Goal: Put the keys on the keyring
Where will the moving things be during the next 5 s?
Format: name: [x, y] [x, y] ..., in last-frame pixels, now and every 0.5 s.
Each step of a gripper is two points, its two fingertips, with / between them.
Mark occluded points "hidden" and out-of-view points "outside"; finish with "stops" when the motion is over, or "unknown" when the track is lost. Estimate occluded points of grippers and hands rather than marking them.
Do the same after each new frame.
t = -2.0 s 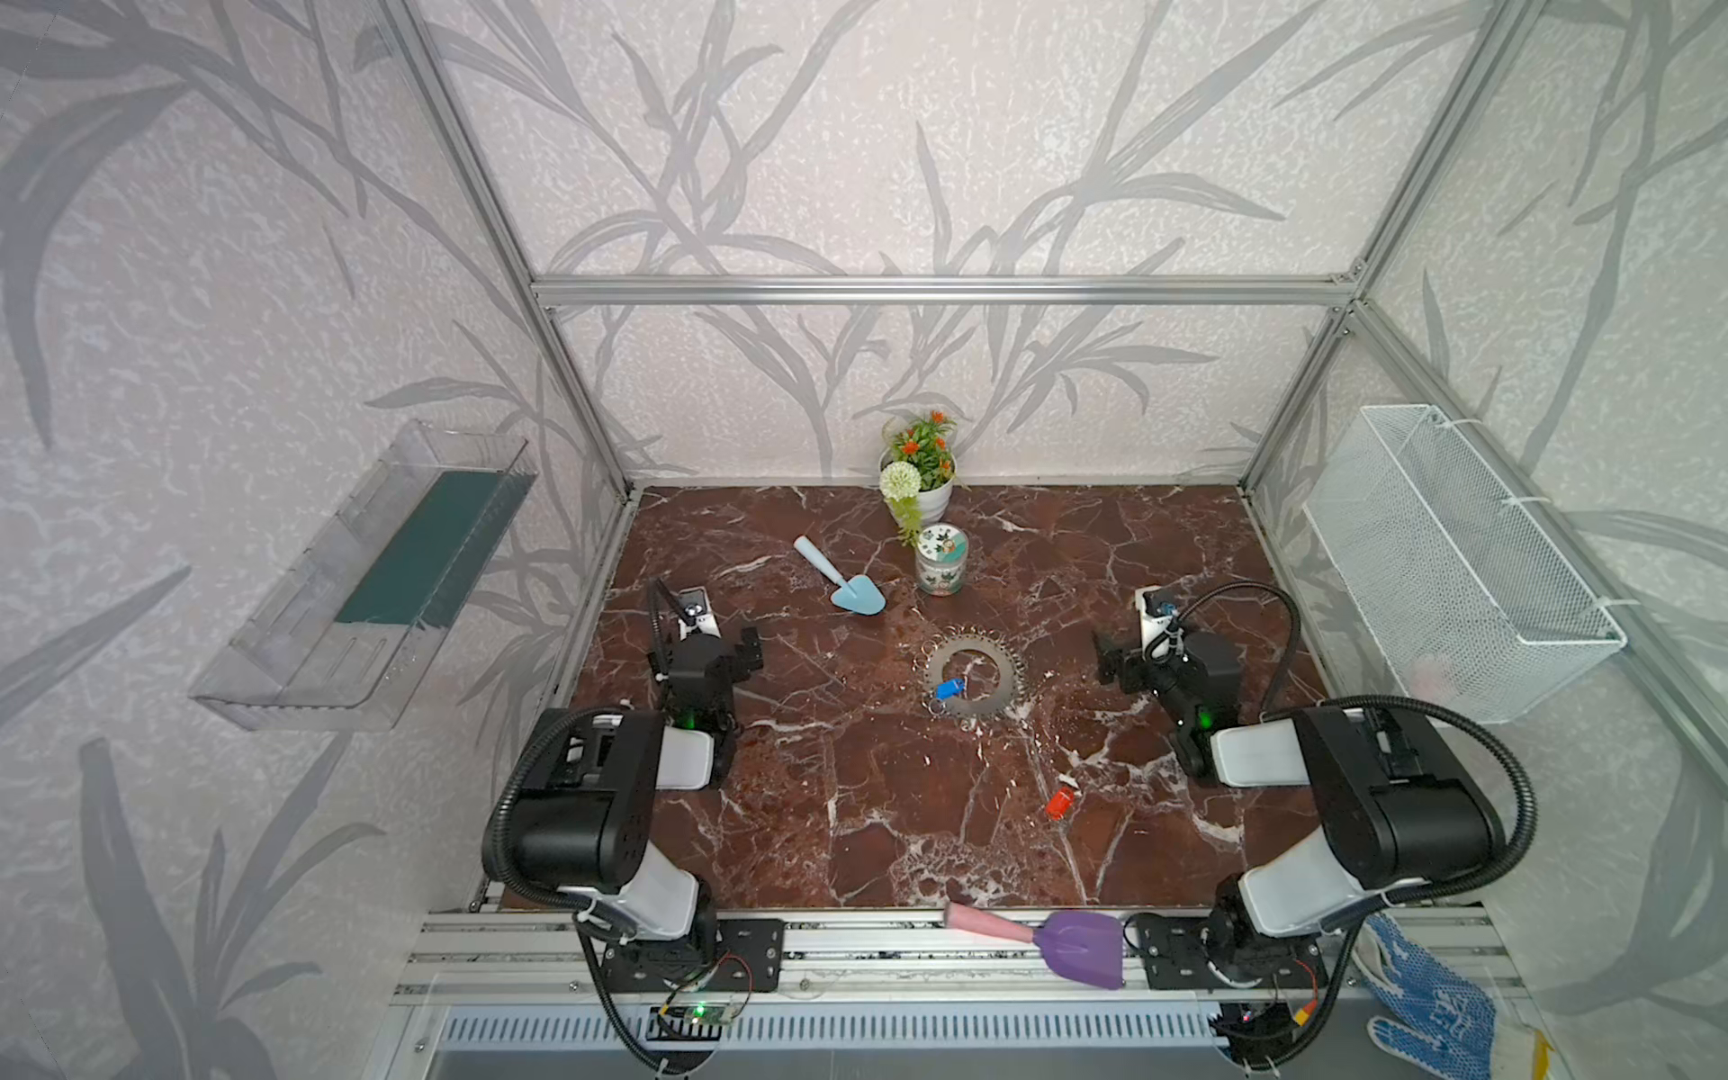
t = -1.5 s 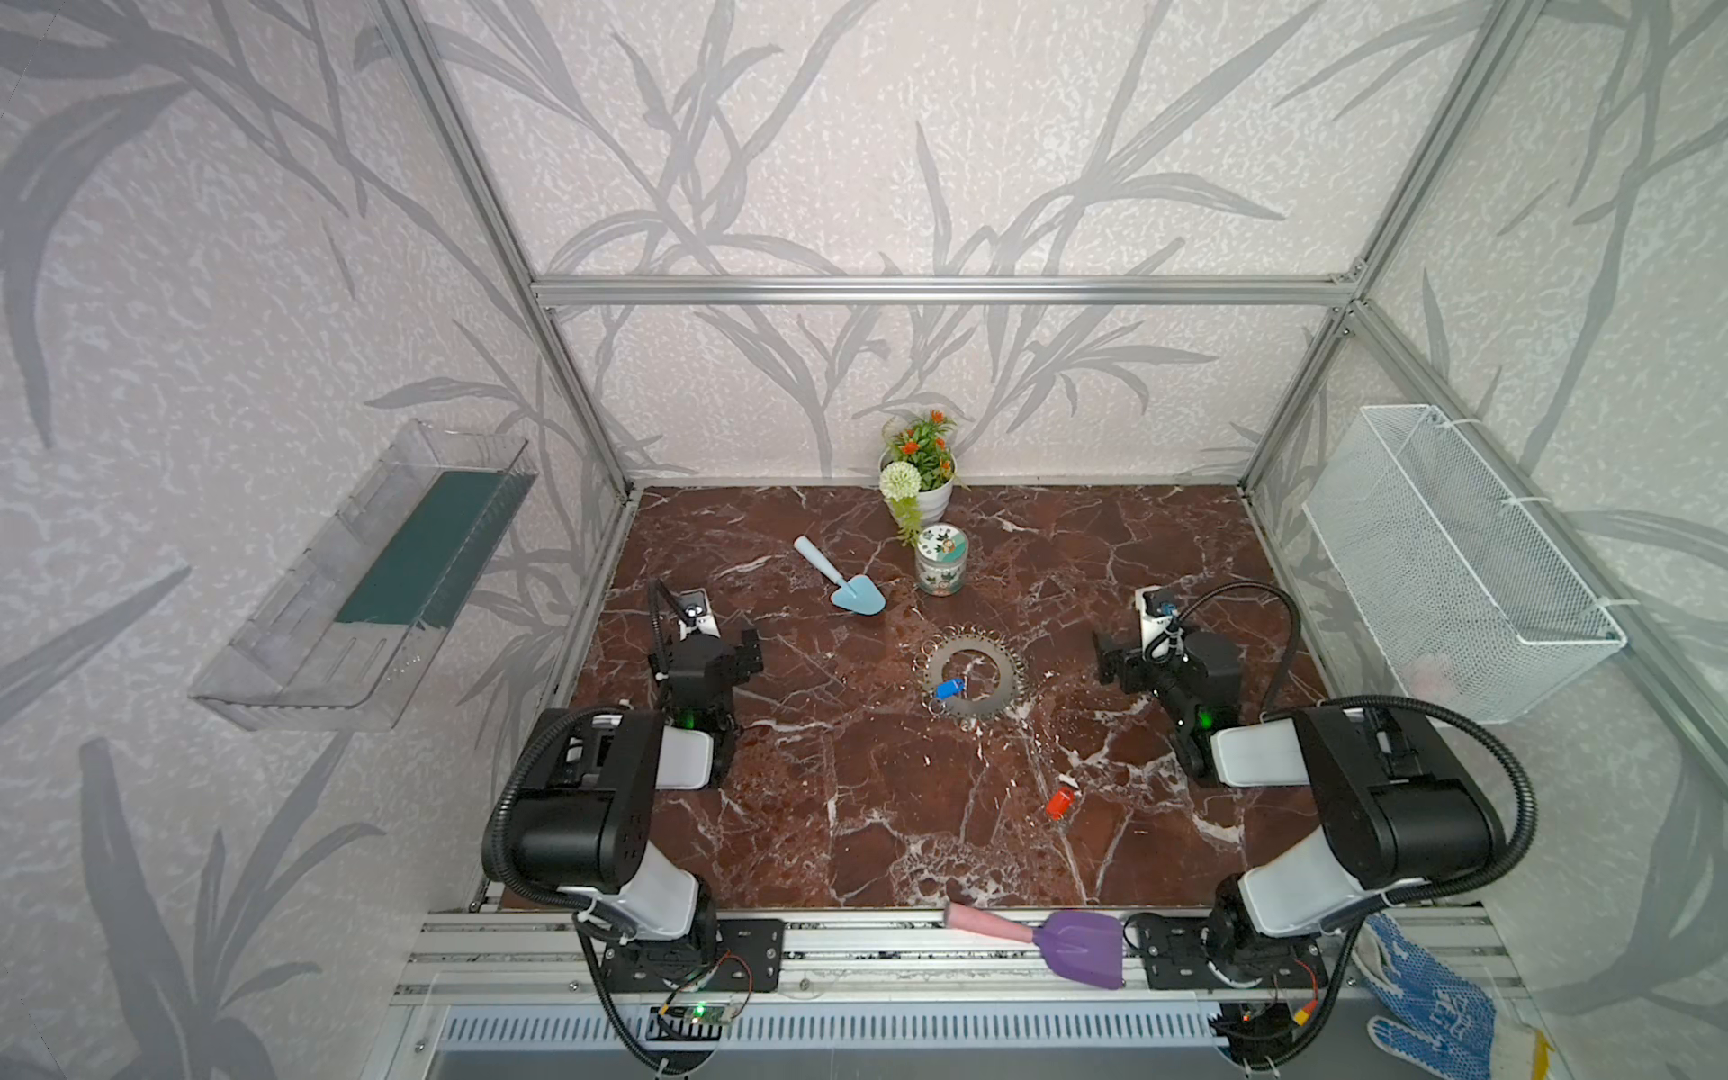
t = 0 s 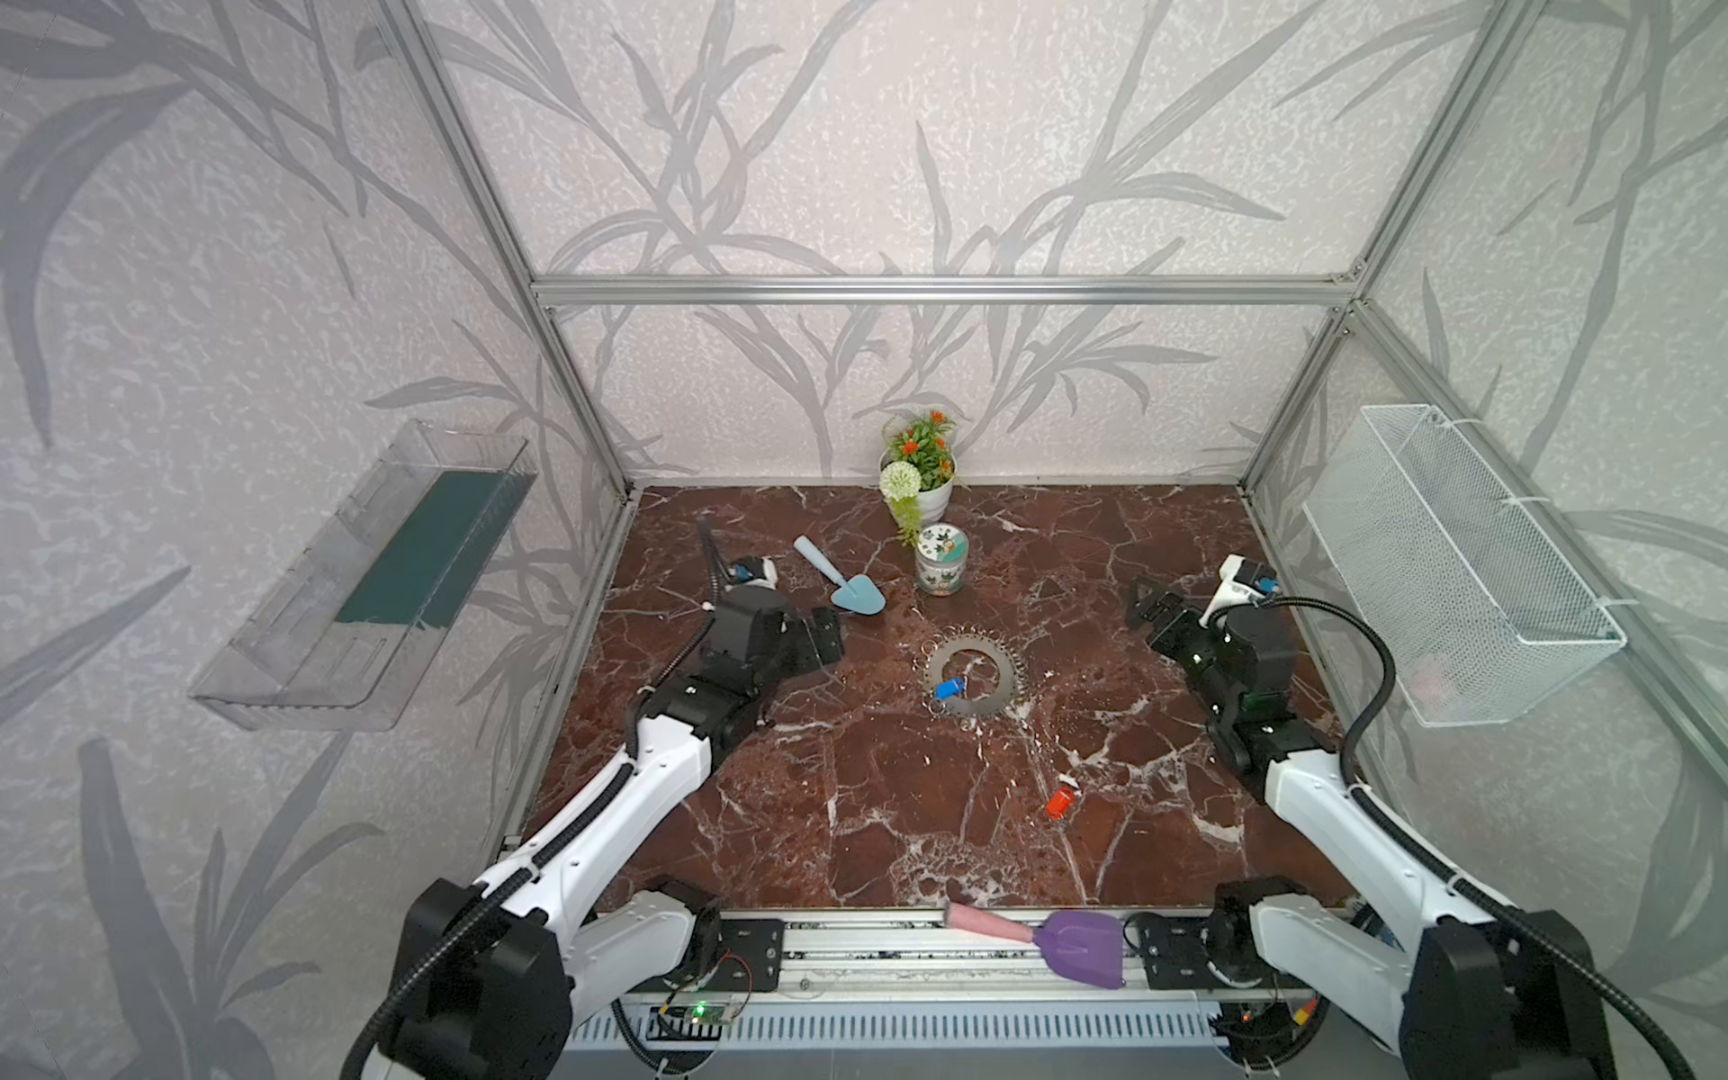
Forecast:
left gripper: [821, 610]/[840, 651] [953, 678]/[948, 713] [955, 680]/[947, 713] [958, 682]/[945, 713] [959, 683]/[945, 713] [961, 685]/[947, 713] [961, 696]/[953, 713] [959, 702]/[956, 709] [959, 692]/[956, 697] [957, 672]/[955, 677] [969, 642]/[967, 647]
right gripper: [1131, 599]/[1177, 583] [1080, 651]/[1091, 678] [1078, 667]/[1091, 693] [1075, 683]/[1091, 708] [1072, 688]/[1091, 713] [1070, 691]/[1089, 715] [1068, 693]/[1086, 717] [1065, 692]/[1084, 718] [1064, 689]/[1083, 716] [1060, 678]/[1078, 709] [1061, 651]/[1078, 684]

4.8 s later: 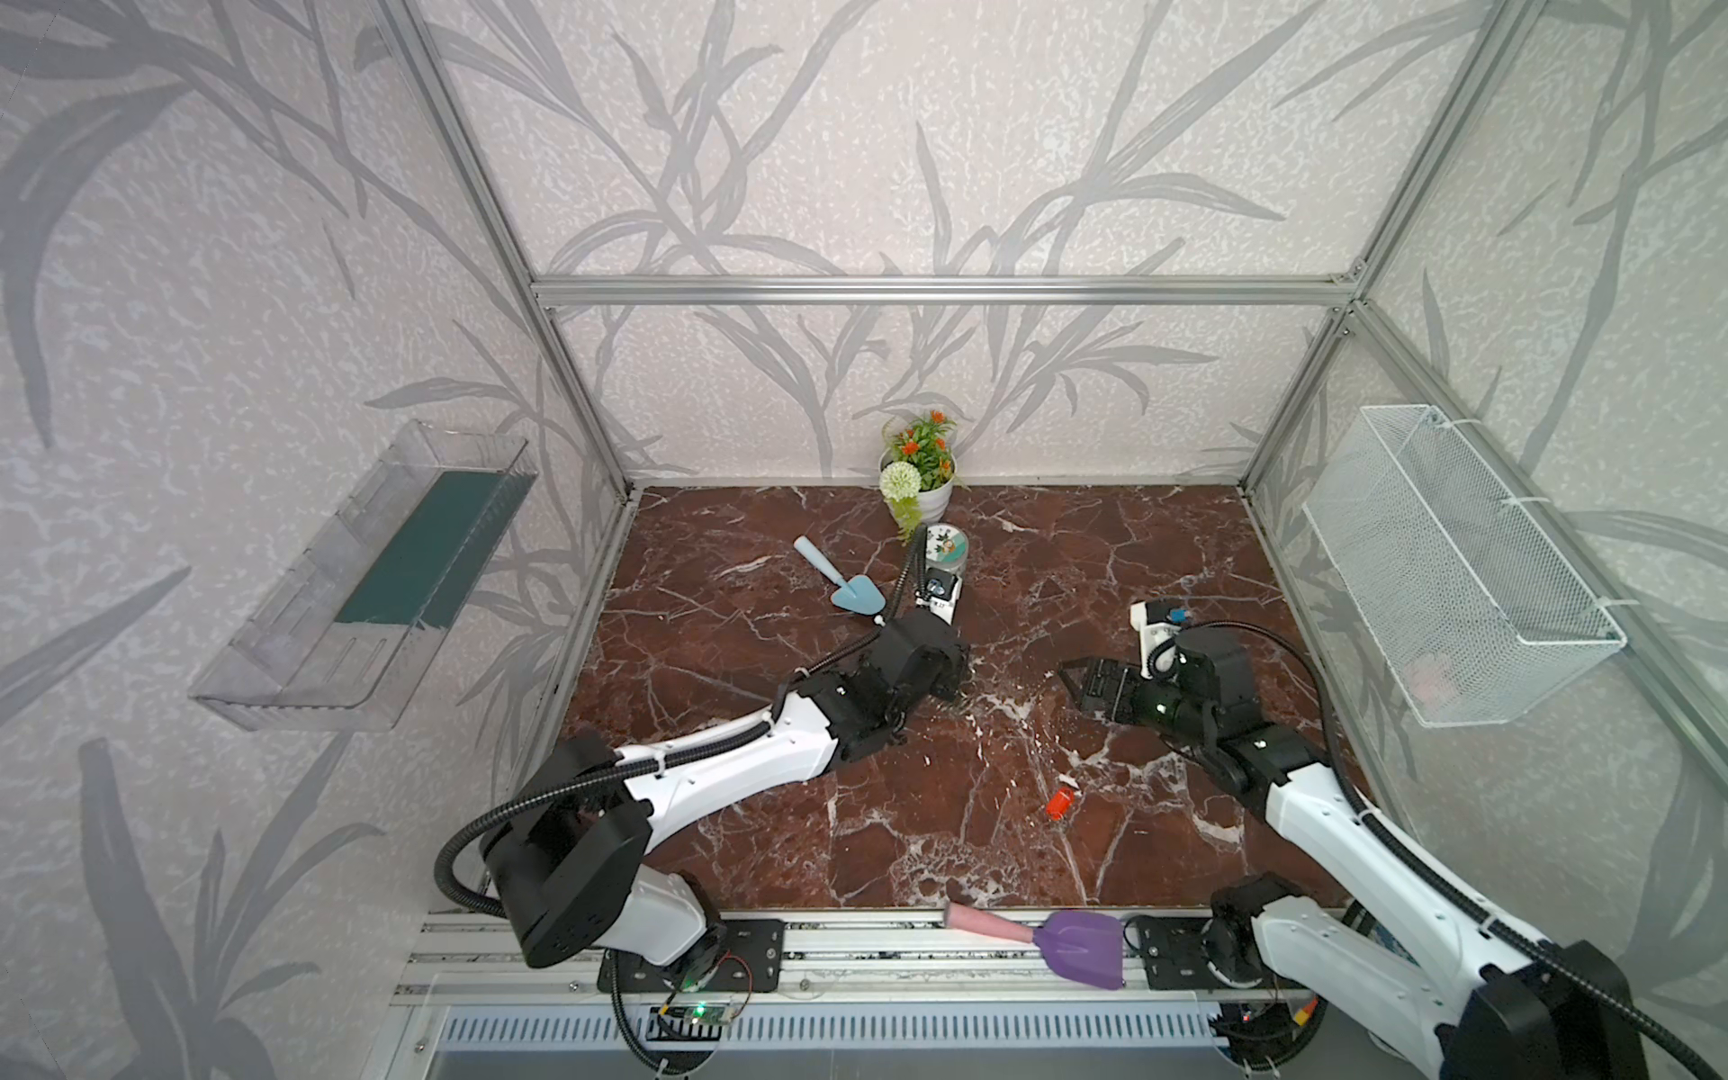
large metal keyring with blue and red key tags: [950, 675] [972, 663] [999, 616] stops
left gripper: [961, 659]/[959, 664] [980, 616]/[980, 621] [1004, 556]/[1004, 562] [1015, 575]/[1015, 580] [1016, 578]/[1016, 583] [1018, 580]/[1018, 585] [1018, 580]/[1018, 586] [1018, 578]/[1018, 586] [979, 545]/[979, 560] [987, 562]/[987, 576] [1006, 585]/[1006, 597]
right gripper: [1058, 667]/[1075, 699] [1066, 626]/[1084, 661] [1072, 583]/[1061, 605] [1048, 570]/[1042, 586] [1038, 571]/[1035, 587] [1028, 572]/[1028, 588] stops

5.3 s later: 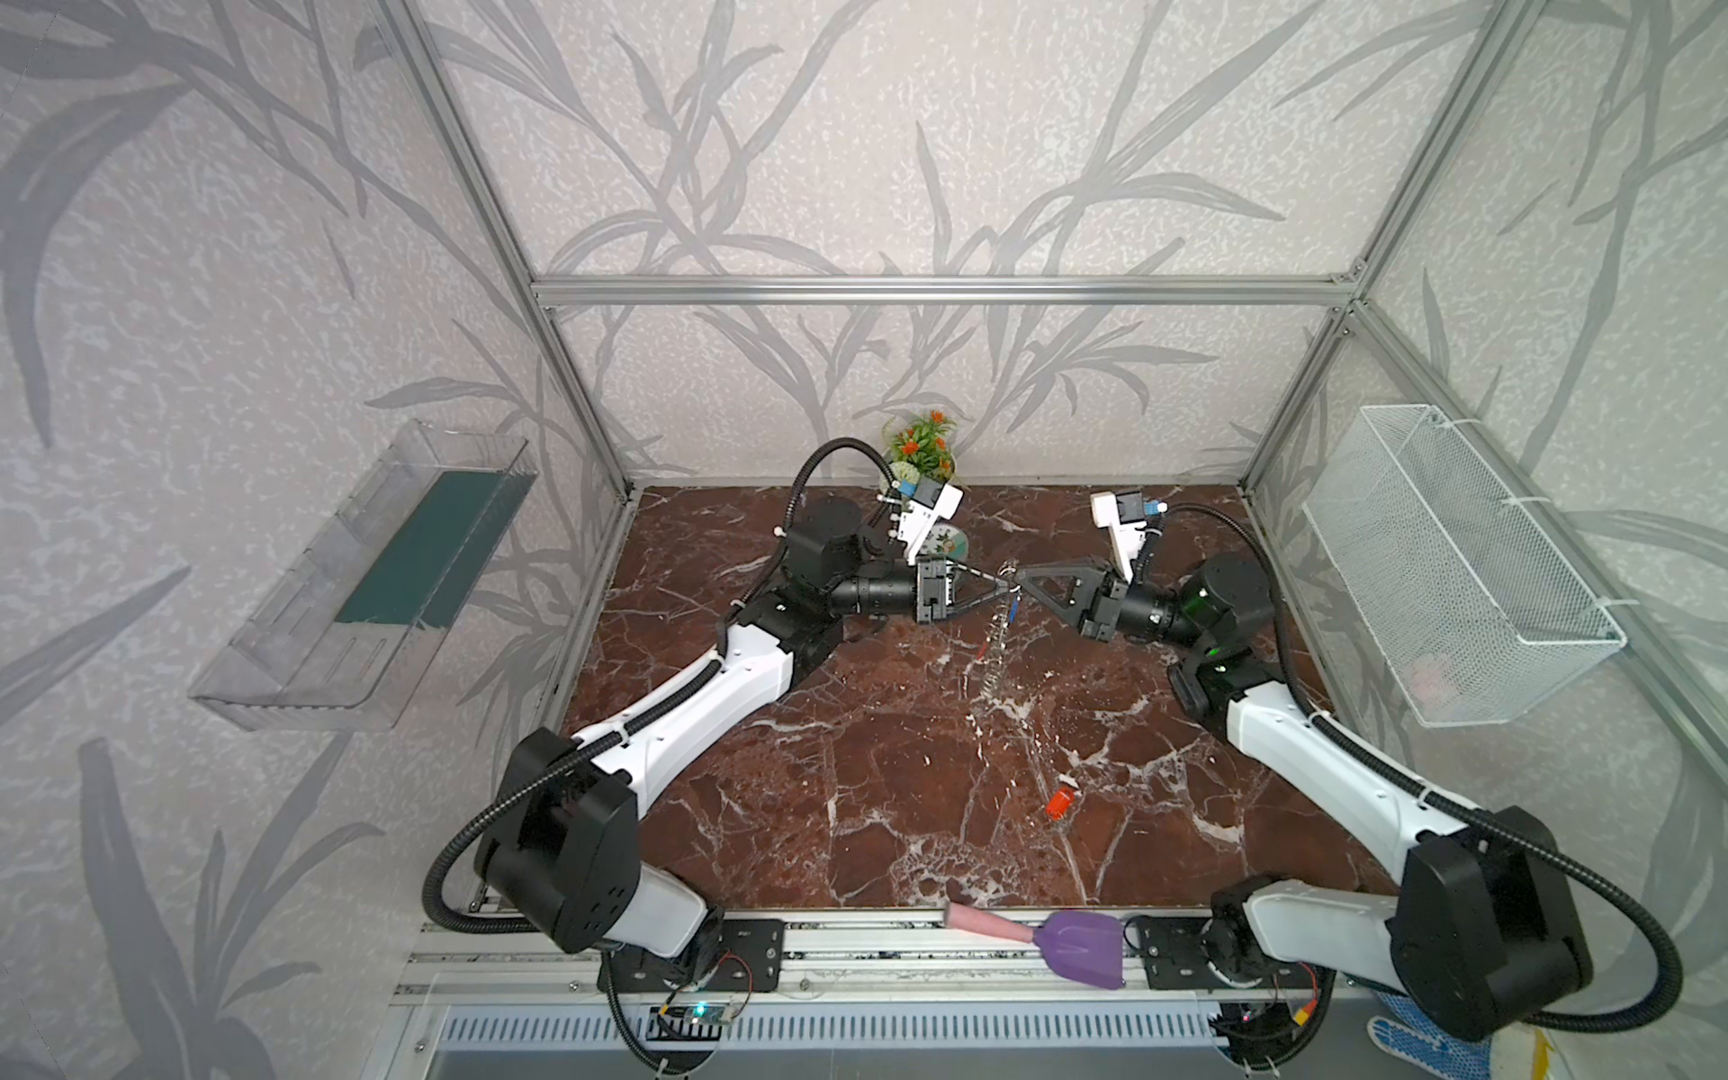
large metal keyring with blue and red key tags: [1004, 626] [1004, 626] [991, 639] [996, 659] [1015, 673] [1025, 685] stops
left gripper: [1010, 583]/[1010, 591] [1010, 583]/[1010, 589] [995, 598]/[995, 604] [997, 619]/[997, 624] [1014, 640]/[1014, 645] [1027, 661]/[1027, 667] [1034, 672]/[1034, 678] [1038, 676]/[1038, 682] [1040, 679]/[1041, 687] [1037, 675]/[1042, 693] [1016, 643]/[1026, 672]
right gripper: [1018, 572]/[1018, 578] [1018, 570]/[1020, 582] [1040, 570]/[1038, 585] [1064, 575]/[1054, 591] [1073, 599]/[1067, 616] [1070, 620]/[1064, 638] [1061, 640]/[1060, 653] stops

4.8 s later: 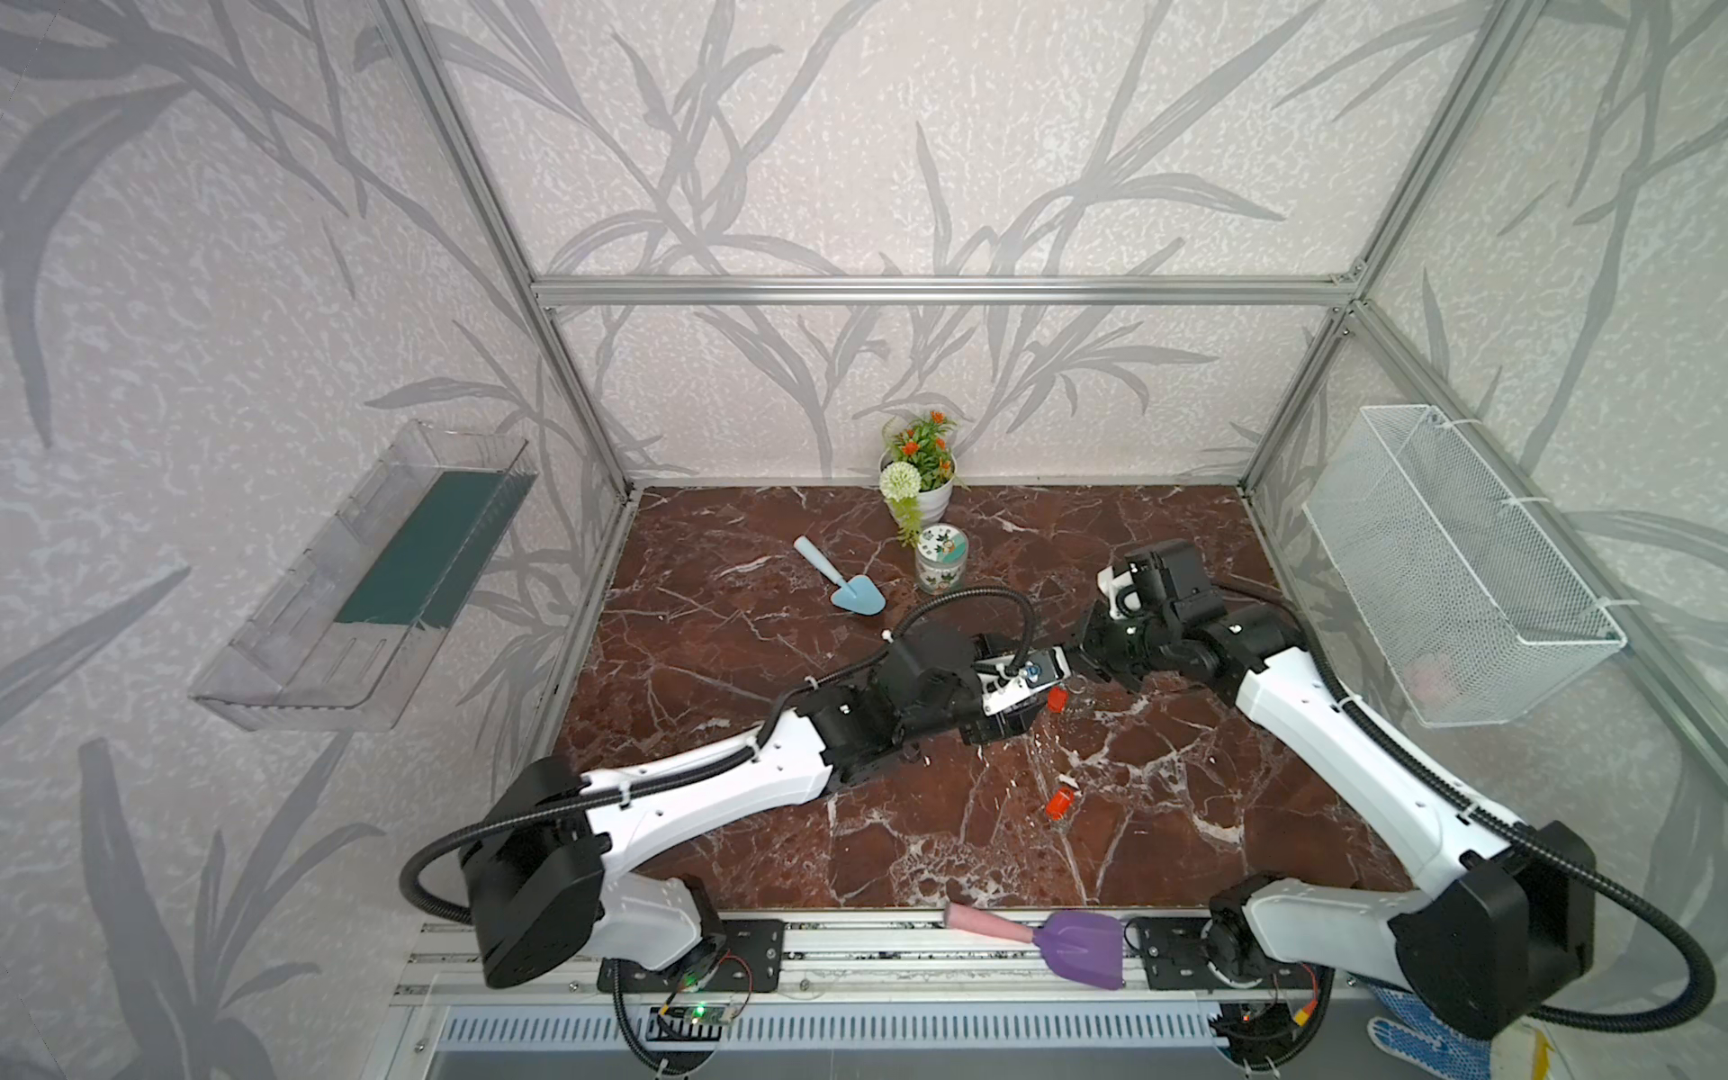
large metal keyring with blue and red key tags: [1037, 688] [1020, 676] [999, 676] [990, 680] [988, 684] [991, 688] [1001, 675] [1010, 653] [1016, 638] [1023, 623] [1014, 622]
left gripper: [1031, 667]/[1042, 697] [984, 597]/[993, 624] [990, 608]/[994, 629] [1000, 632]/[1001, 647] [1004, 637]/[1004, 647] [1004, 640]/[1004, 645] [1010, 626]/[1010, 631] [1017, 606]/[1017, 612] [1020, 589]/[1020, 595] [1023, 572]/[1023, 577] [1024, 571]/[1024, 577]
right gripper: [1058, 648]/[1058, 653] [1039, 633]/[1039, 638] [1018, 627]/[1018, 633] [1011, 628]/[1011, 634] [1008, 633]/[1008, 638] [1010, 632]/[1010, 645] [1026, 612]/[1024, 631] [1039, 592]/[1037, 613] [1038, 578]/[1037, 598] [1037, 563]/[1037, 583] [1031, 563]/[1034, 581]

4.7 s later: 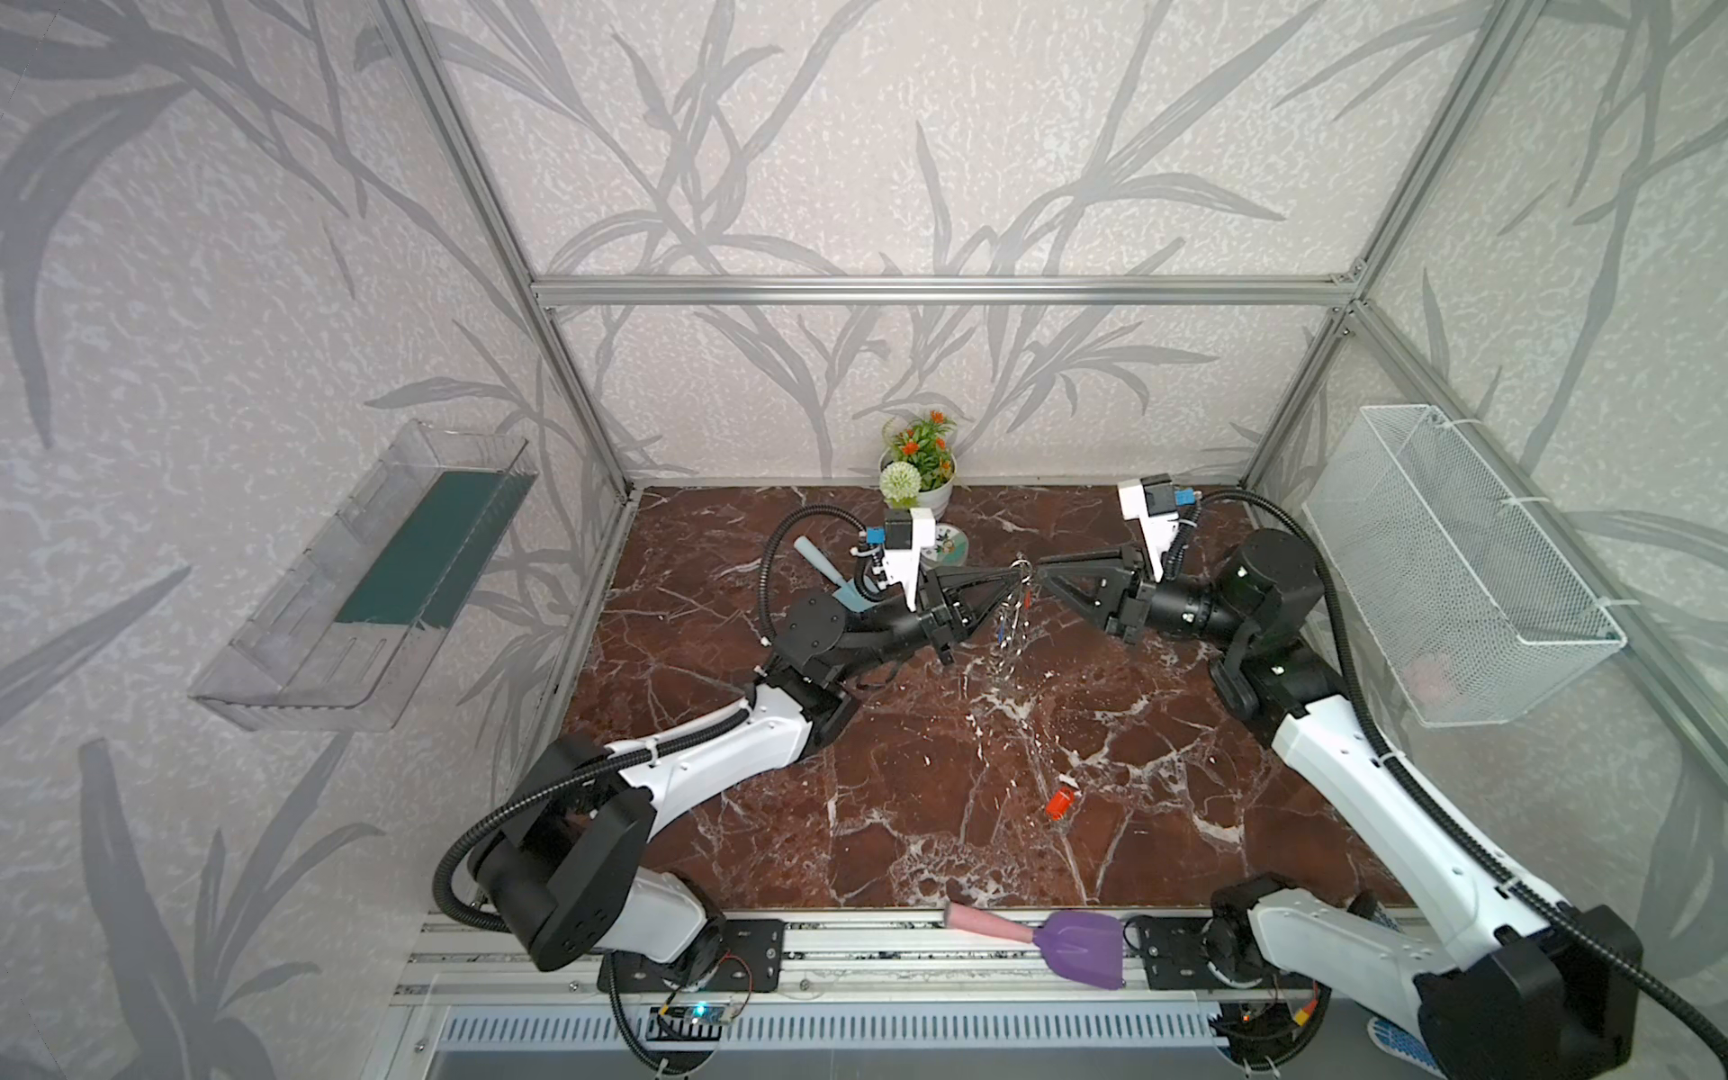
large metal keyring with blue and red key tags: [1015, 621] [1014, 623] [1013, 623] [1013, 628] [1001, 657] [983, 688] [983, 691] [982, 691] [989, 691] [1002, 682] [1020, 668]
left gripper: [1023, 570]/[1023, 575] [1025, 573]/[1025, 578] [1025, 574]/[1025, 581] [1004, 575]/[1006, 589] [970, 587]/[976, 606] [978, 608]/[982, 627] [983, 629]/[983, 645] [991, 638]/[991, 645] [991, 636]/[991, 642] [1000, 626]/[1000, 632] [1014, 614]/[1014, 619]
right gripper: [1034, 562]/[1037, 580] [1028, 565]/[1032, 582] [1024, 568]/[1029, 581] [1023, 579]/[1025, 586] [1010, 609]/[1010, 615] [993, 635]/[993, 641] [991, 637]/[991, 643] [991, 637]/[991, 643] [993, 630]/[993, 645] [1011, 606]/[1010, 629] [1028, 587]/[1026, 613]

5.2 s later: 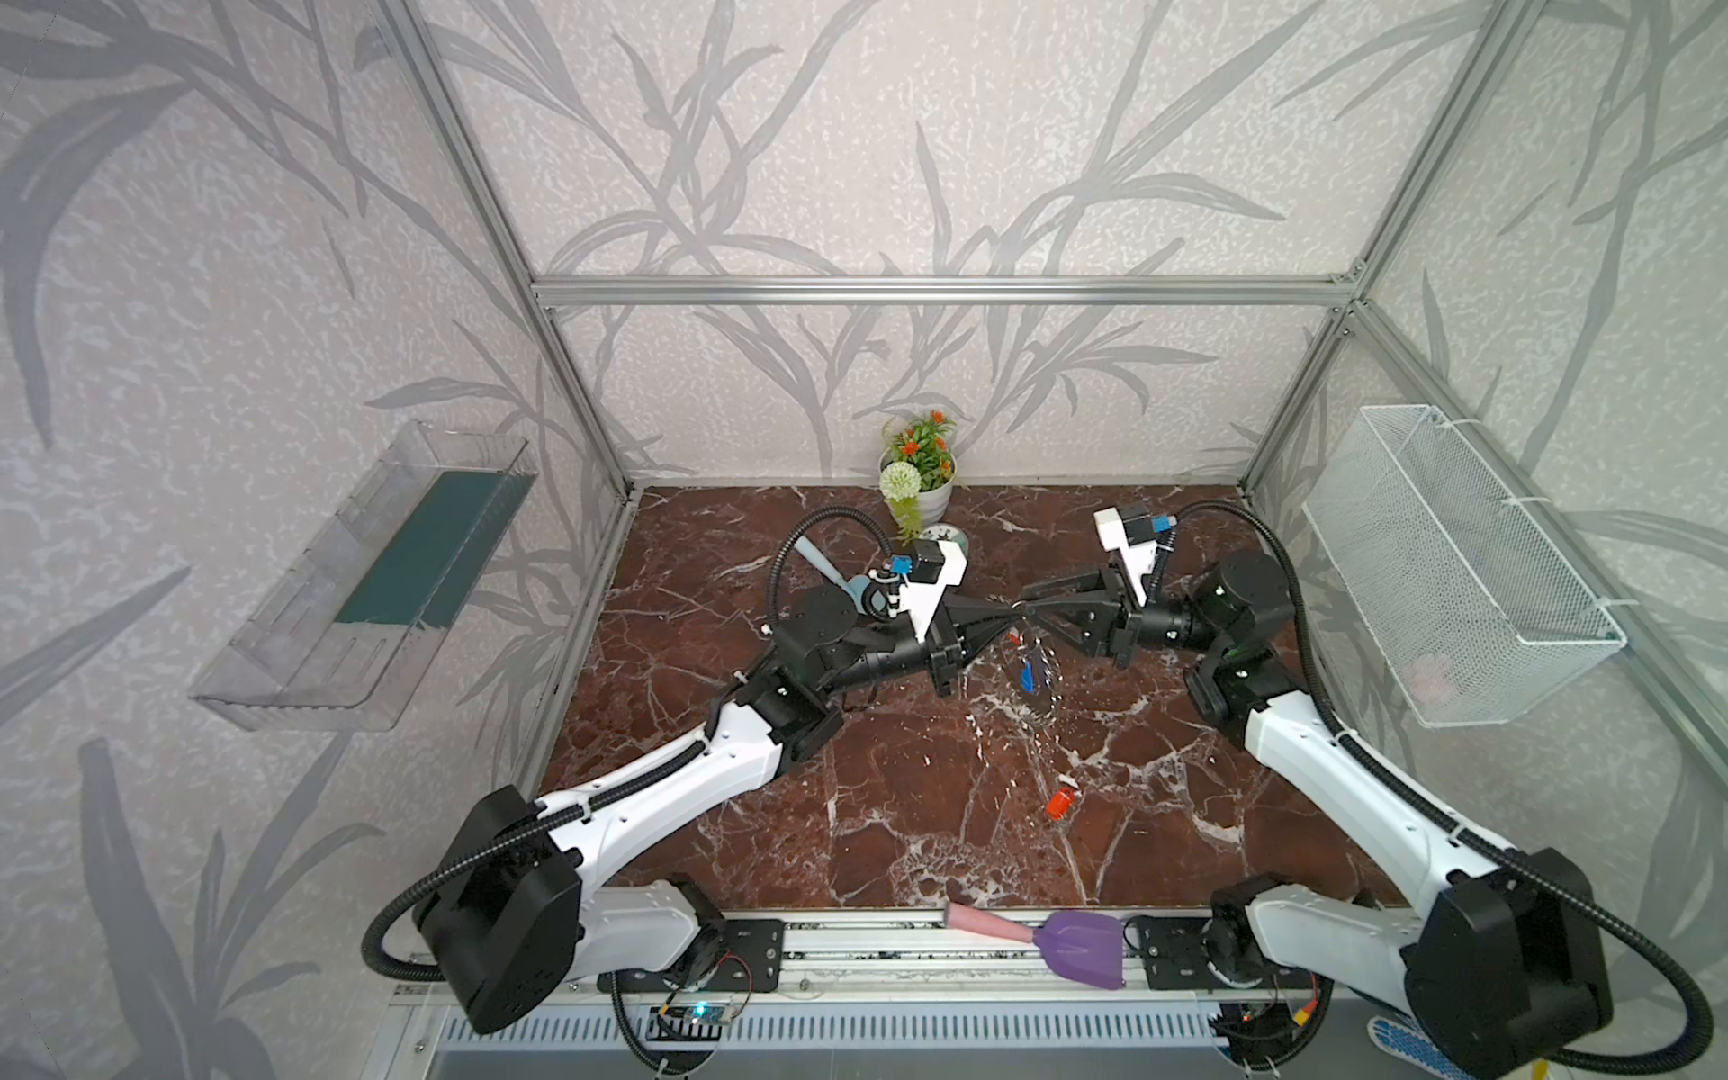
large metal keyring with blue and red key tags: [1034, 661] [1023, 653] [1018, 649] [1011, 648] [998, 658] [984, 668] [1034, 655] [1084, 642] [1117, 651] [1123, 666] [1131, 678]
left gripper: [1021, 607]/[1021, 613] [1021, 601]/[1021, 607] [1014, 596]/[1019, 611] [992, 587]/[1006, 612] [930, 573]/[948, 591] [924, 599]/[938, 613] [969, 653]/[968, 674] [1014, 707]/[998, 736] [1062, 779]/[1043, 804] [1078, 807]/[1060, 827] [1080, 821]/[1067, 834]
right gripper: [1026, 589]/[1026, 613] [1022, 589]/[1024, 607] [1018, 591]/[1019, 604] [1013, 595]/[1013, 602] [1000, 612]/[1000, 618] [994, 625]/[994, 631] [1054, 616]/[1054, 621] [1114, 607]/[1114, 612] [1152, 620]/[1152, 625] [1167, 634]/[1167, 640] [1175, 640]/[1175, 645]

